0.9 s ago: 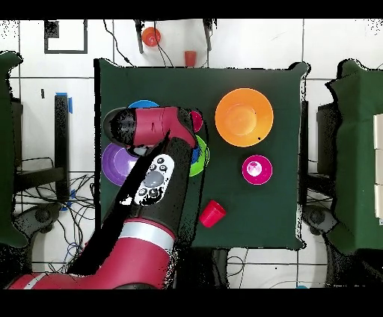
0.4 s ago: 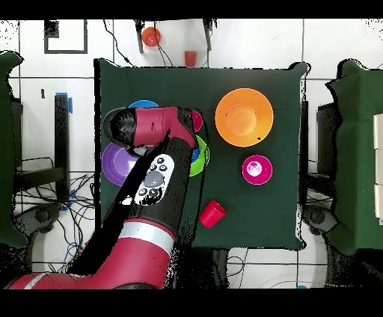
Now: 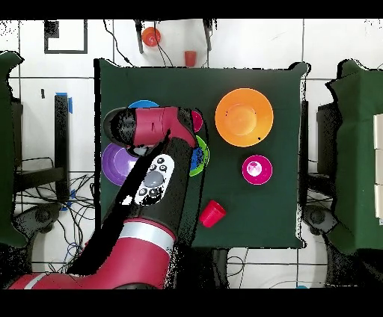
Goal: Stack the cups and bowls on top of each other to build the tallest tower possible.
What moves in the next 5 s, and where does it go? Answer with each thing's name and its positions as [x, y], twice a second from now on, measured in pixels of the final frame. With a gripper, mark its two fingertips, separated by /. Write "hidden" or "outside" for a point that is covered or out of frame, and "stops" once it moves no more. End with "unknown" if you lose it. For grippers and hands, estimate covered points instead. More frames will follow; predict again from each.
gripper: [168, 142]/[177, 148] [168, 142]/[177, 148] [168, 142]/[177, 148] [168, 142]/[177, 148] [167, 142]/[177, 148] [166, 142]/[176, 148] [178, 138]/[189, 146] [199, 136]/[210, 147] [213, 127]/[224, 137] [215, 123]/[226, 132] [208, 123]/[219, 130]

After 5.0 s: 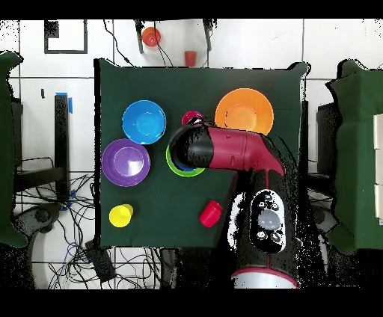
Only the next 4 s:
gripper: [207, 124]/[218, 131] [201, 136]/[212, 142] [198, 142]/[209, 147] [198, 141]/[208, 146] [197, 140]/[208, 145] [196, 140]/[206, 145] [192, 143]/[202, 148] [190, 140]/[201, 145] [190, 139]/[200, 144]

